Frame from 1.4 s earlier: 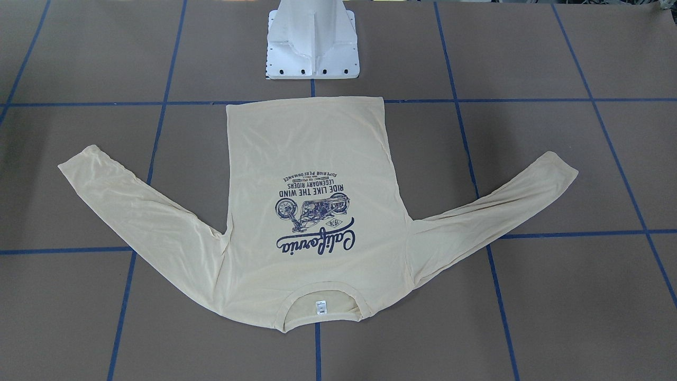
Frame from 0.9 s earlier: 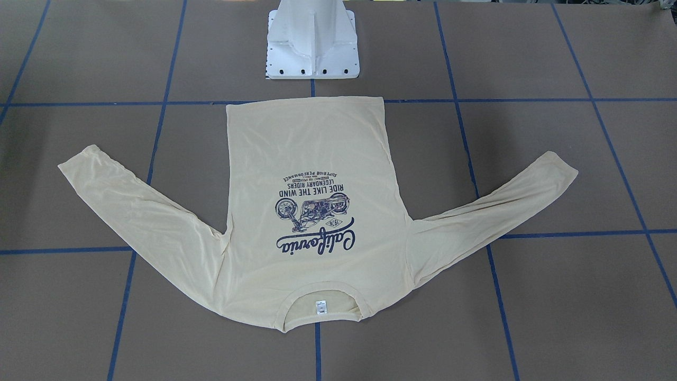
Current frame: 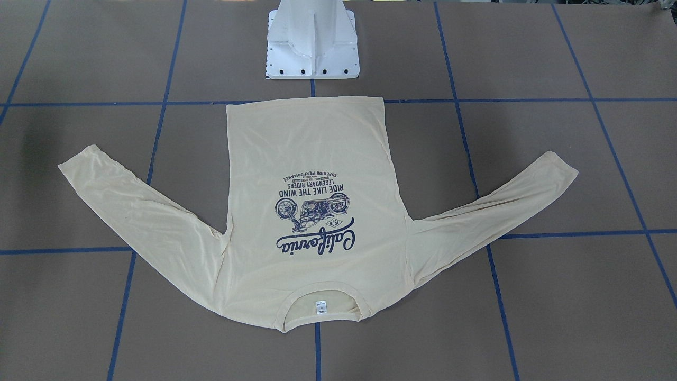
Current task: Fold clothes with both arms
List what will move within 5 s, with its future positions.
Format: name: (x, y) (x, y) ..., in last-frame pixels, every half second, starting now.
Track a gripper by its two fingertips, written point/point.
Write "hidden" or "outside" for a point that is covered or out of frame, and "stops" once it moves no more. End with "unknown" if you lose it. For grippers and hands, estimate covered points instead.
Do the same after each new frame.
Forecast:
robot's right gripper: outside (21, 191)/outside (64, 180)/(27, 188) (82, 168)/(44, 176) (87, 162)/(50, 170) (91, 160)/(58, 168) (88, 164)/(67, 168) (81, 166)/(79, 167) (88, 171)/(87, 171) (134, 187)/(133, 187) (207, 200)/(206, 201)

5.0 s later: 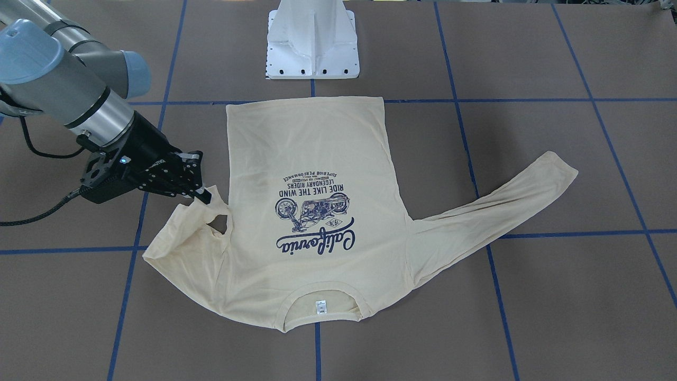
cream long-sleeve printed shirt: (322, 221) (327, 221) (332, 220) stops
robot's left gripper: outside outside outside outside outside outside outside/(654, 200) (617, 176)/(584, 173) (580, 167)/(549, 168) stops
robot's right gripper: (207, 200)/(206, 201) (321, 212)/(320, 213) (384, 223)/(383, 224) (392, 230)/(391, 230) (415, 228)/(395, 235) (425, 221)/(381, 233) (368, 210)/(324, 217) (277, 177)/(232, 180) (204, 162)/(157, 167) (195, 160)/(148, 166) (194, 160)/(148, 166)

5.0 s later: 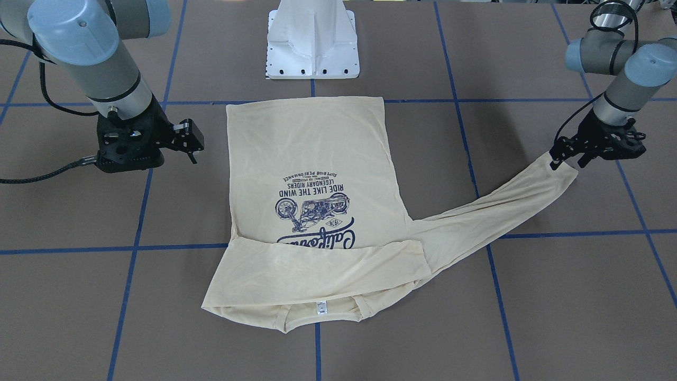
cream long-sleeve printed shirt: (335, 220) (335, 220) (335, 220) (335, 220) (334, 220) (331, 220) (327, 220) (322, 220) (317, 220) stops
robot's left gripper: (579, 166)/(551, 168) (573, 169)/(555, 170) (566, 170)/(557, 171) (558, 170)/(558, 170) (541, 159)/(541, 159) (514, 172)/(514, 172) (442, 166)/(442, 166) (318, 165)/(318, 165) (283, 193)/(283, 193) (262, 200)/(261, 200) (248, 196)/(224, 194)
robot's right gripper: (194, 160)/(148, 166) (194, 161)/(148, 166) (194, 161)/(147, 167) (193, 161)/(146, 167) (179, 162)/(132, 167) (147, 163)/(99, 169) (126, 160)/(78, 165) stops

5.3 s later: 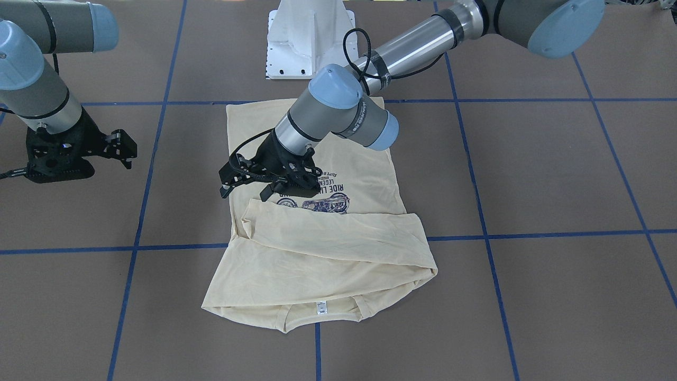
robot's left gripper: (260, 199)/(224, 195) (293, 186)/(257, 185) (350, 145)/(313, 142) (386, 141)/(351, 139) (394, 142)/(360, 141) stops
robot's right gripper: (129, 166)/(82, 171) (166, 162)/(124, 167) (213, 138)/(176, 142) (249, 116)/(216, 116) (251, 114)/(219, 113) (246, 114)/(214, 113) (247, 113)/(216, 112) (247, 109)/(221, 108) (243, 108)/(226, 108) (237, 109)/(232, 109) (234, 111)/(234, 111)

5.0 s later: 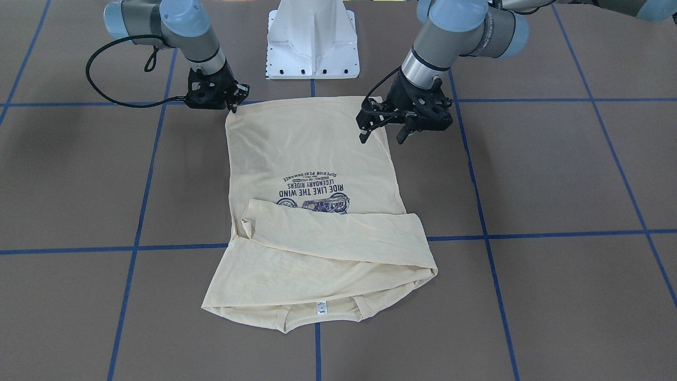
robot's left gripper: (396, 143)/(362, 141) (409, 135)/(377, 137) (392, 104)/(363, 108) (384, 93)/(358, 97) (387, 96)/(362, 101) (389, 98)/(364, 104) (388, 99)/(363, 105) (383, 101)/(363, 106) (374, 102)/(369, 104) (371, 100)/(370, 101) (371, 90)/(370, 90)

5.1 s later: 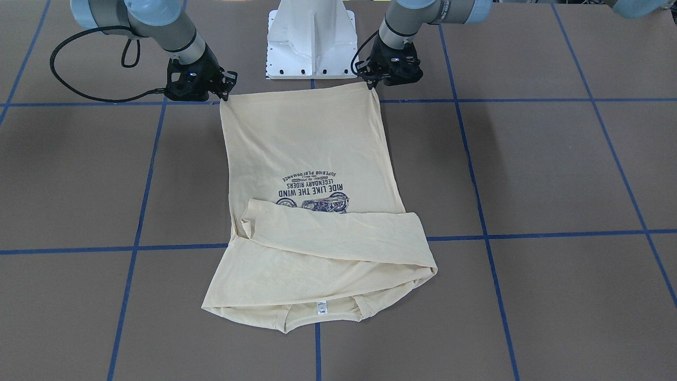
cream long-sleeve printed shirt: (313, 214) (308, 194) (305, 188) (306, 191) (308, 206) (310, 220) (311, 227) (311, 227) stops
robot's left gripper: (370, 88)/(369, 88) (364, 74)/(363, 74) (364, 58)/(363, 58) (373, 79)/(372, 79) (382, 128)/(381, 128) (405, 164)/(403, 164) (403, 199)/(402, 199) (400, 224)/(399, 224) (397, 243)/(396, 243) (412, 263)/(411, 263) (416, 266)/(415, 266)
robot's right gripper: (226, 98)/(225, 98) (222, 73)/(222, 73) (221, 66)/(220, 67) (218, 102)/(217, 102) (221, 152)/(220, 152) (206, 192)/(205, 192) (214, 232)/(213, 232) (218, 260)/(218, 260) (220, 276)/(219, 276) stops

